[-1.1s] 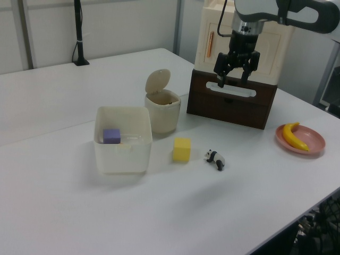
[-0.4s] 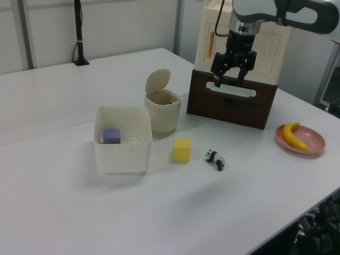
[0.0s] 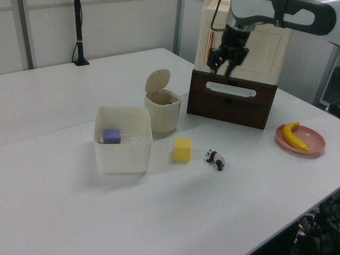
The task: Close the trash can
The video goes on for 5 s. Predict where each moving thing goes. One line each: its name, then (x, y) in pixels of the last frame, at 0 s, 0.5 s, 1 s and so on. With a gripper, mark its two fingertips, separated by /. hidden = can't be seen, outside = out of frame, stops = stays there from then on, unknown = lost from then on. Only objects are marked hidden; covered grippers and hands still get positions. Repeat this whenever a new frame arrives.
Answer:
beige trash can lid: (158, 81) (158, 81) (158, 81) (158, 81) (158, 81) (158, 81) (158, 81) (159, 83) (161, 85) (162, 90) (163, 94)
gripper: (225, 75)/(211, 77) (209, 73)/(208, 73) (190, 64)/(190, 64) (169, 55)/(169, 55) (162, 56)/(162, 56) (159, 64)/(159, 64) (159, 67)/(159, 67) (160, 69)/(160, 69) (163, 76)/(163, 76) (166, 84)/(165, 84) (167, 92)/(166, 92)

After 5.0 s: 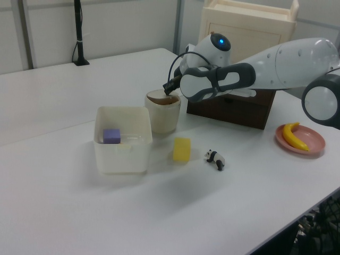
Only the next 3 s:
gripper: (167, 92)/(166, 92) (168, 99)/(167, 99) (167, 96)/(167, 96) (181, 85)/(179, 86) (219, 93)/(206, 97) (241, 85)/(220, 88) (244, 85)/(223, 88)

